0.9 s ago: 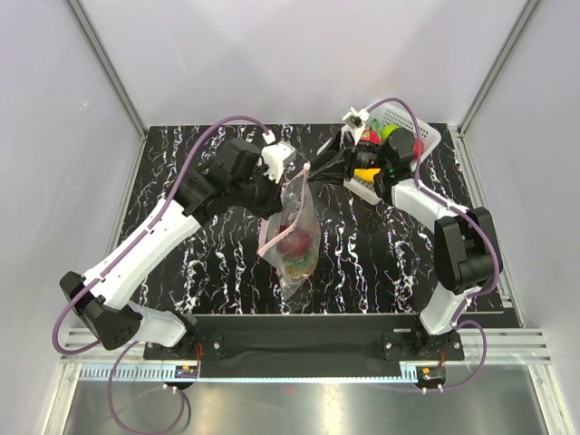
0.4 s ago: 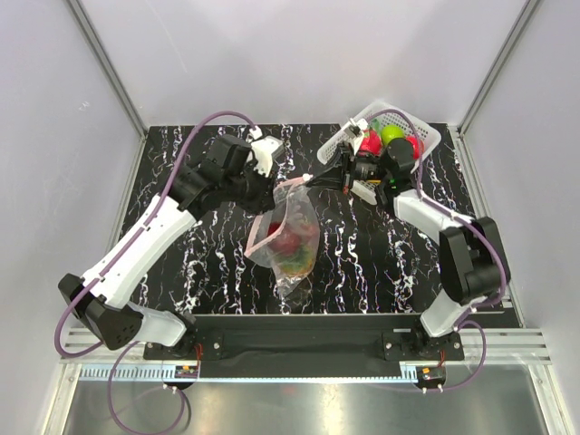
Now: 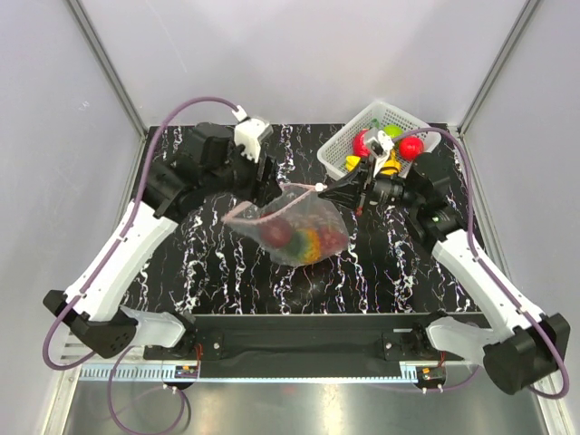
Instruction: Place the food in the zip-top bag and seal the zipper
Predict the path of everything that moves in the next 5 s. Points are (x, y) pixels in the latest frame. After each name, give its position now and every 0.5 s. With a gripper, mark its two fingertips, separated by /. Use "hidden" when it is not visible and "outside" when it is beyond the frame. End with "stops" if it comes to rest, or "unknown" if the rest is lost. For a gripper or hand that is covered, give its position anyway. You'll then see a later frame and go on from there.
clear zip-top bag: (294, 224) (317, 237) (316, 238) (319, 240) (319, 242) stops
dark red apple: (276, 232) (300, 217) (300, 219) (302, 222) (300, 226) (299, 227) (298, 228) (297, 229) stops
small toy pineapple: (304, 245) (317, 250) stops
red grape bunch: (333, 239) (340, 266) stops
robot's left gripper: (261, 178)/(281, 191) (290, 167)/(308, 194) (327, 166)/(330, 204) (335, 210)/(331, 244) (334, 223)/(334, 223) (333, 223)/(333, 223) (332, 208)/(333, 236) (348, 210)/(346, 235) (357, 221)/(356, 233) (356, 228)/(355, 231) (342, 226)/(342, 228)
robot's right gripper: (319, 193)/(319, 193) (342, 228)/(342, 228) (345, 233)/(345, 233) (350, 229)/(350, 229) (351, 230)/(351, 230) (345, 235)/(349, 229) (346, 232)/(346, 232) stops

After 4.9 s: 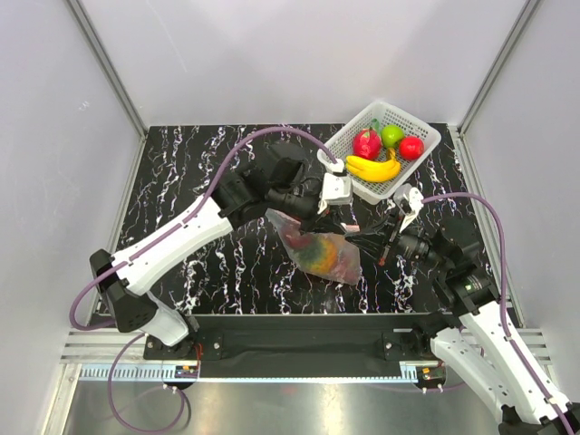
clear zip-top bag: (318, 246) (324, 243) (327, 241) (325, 239) (324, 238) (324, 240) (320, 235) (316, 219) (307, 209) stops
dark red apple: (298, 234) (302, 232) (305, 231) (305, 230) (303, 229) (302, 228) (298, 225) (296, 210) (286, 194) stops
small toy pineapple: (317, 254) (320, 254) (323, 254) (322, 255) (320, 255) (320, 255) (317, 252) (310, 238) (303, 226) stops
red grape bunch: (343, 267) (346, 266) (348, 264) (348, 263) (347, 264) (347, 264) (345, 259) (339, 243) (330, 236) stops
robot's left gripper: (346, 228)/(345, 230) (325, 215)/(326, 217) (293, 207)/(293, 209) (266, 202)/(267, 203) (257, 198)/(267, 210) (286, 182)/(298, 208) (309, 204)/(309, 204) (304, 191)/(304, 191) (293, 164)/(311, 194) (189, 201)/(224, 215) (190, 242)/(221, 254)
robot's right gripper: (347, 235)/(347, 235) (354, 230)/(354, 230) (362, 223)/(362, 223) (367, 218)/(367, 218) (366, 216)/(366, 216) (356, 215)/(356, 215) (355, 215)/(355, 215) (352, 215)/(370, 204) (372, 210)/(399, 207) (391, 219)/(420, 220) (405, 239)/(434, 240)

